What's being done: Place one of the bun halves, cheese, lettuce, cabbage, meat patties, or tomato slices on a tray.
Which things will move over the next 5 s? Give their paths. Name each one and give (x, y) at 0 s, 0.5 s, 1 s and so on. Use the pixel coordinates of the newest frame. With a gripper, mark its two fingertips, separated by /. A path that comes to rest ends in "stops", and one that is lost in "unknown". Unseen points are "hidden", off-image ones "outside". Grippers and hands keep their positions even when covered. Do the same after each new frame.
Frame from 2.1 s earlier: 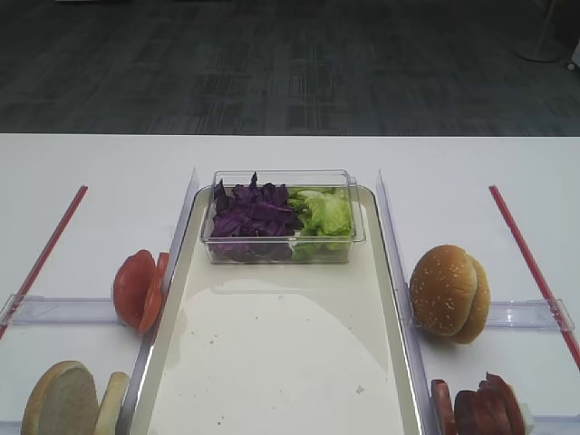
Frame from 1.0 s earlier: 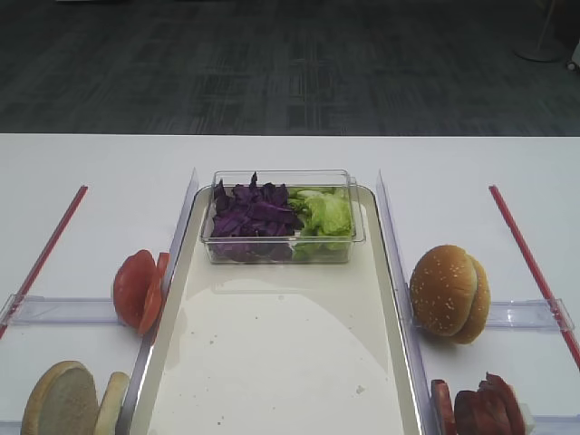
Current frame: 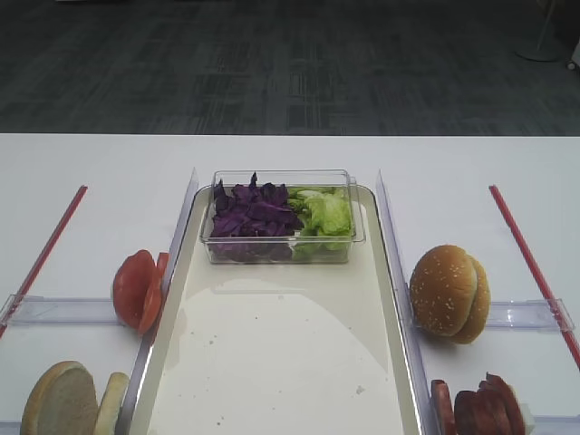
robot's left gripper: outside outside outside outside (12, 332)/(66, 335) (45, 349)/(102, 353) (57, 368)/(117, 374) (72, 396)/(133, 402) (73, 399)/(132, 405) (84, 399)/(139, 406) (85, 406)/(138, 414)

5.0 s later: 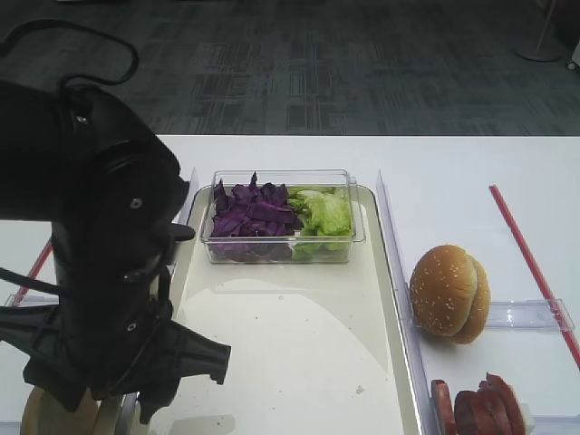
pale bun half: (110, 414) (110, 414) (110, 414) (108, 415) (102, 416) (101, 416) (98, 416) (106, 404) (138, 377) (172, 338) (212, 348)
robot's left gripper: (85, 406)/(138, 414) (89, 409)/(140, 418) (97, 410)/(133, 416) (99, 409)/(124, 414) (99, 409)/(113, 412) (100, 408)/(110, 411) (99, 407)/(108, 410) (106, 388)/(115, 390) (139, 348)/(148, 350) (168, 315)/(177, 317) (208, 322)/(217, 323)

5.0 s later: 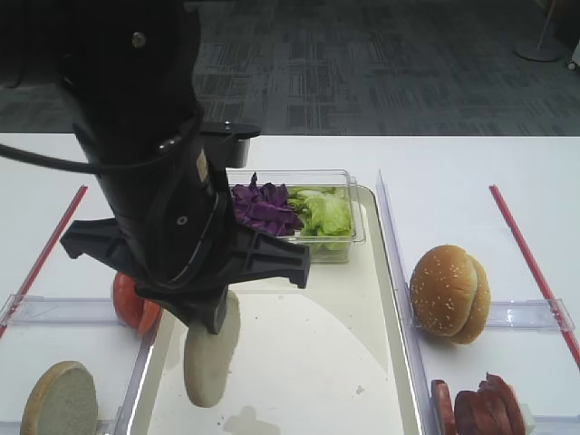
pale bun half: (212, 348) (276, 336) (308, 335) (321, 345) (311, 337) (308, 359) (308, 367) (307, 373) (306, 376) (303, 377) (301, 377)
robot's left gripper: (208, 322)/(217, 323) (276, 308)/(285, 308) (303, 309)/(311, 309) (312, 331)/(320, 330) (296, 313)/(303, 312) (299, 341)/(305, 341) (294, 362)/(300, 361) (294, 362)/(300, 361) (288, 359)/(296, 358) (279, 357)/(296, 356) (271, 360)/(294, 359)

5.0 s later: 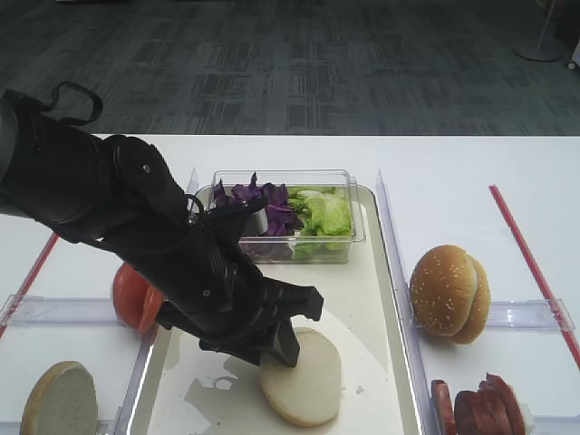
robot's left gripper: (272, 359)/(295, 358) (253, 364)/(276, 365) (245, 353)/(268, 355) (225, 301)/(249, 305) (167, 241)/(192, 247) (64, 219)/(91, 222) outside/(0, 213) outside outside outside outside

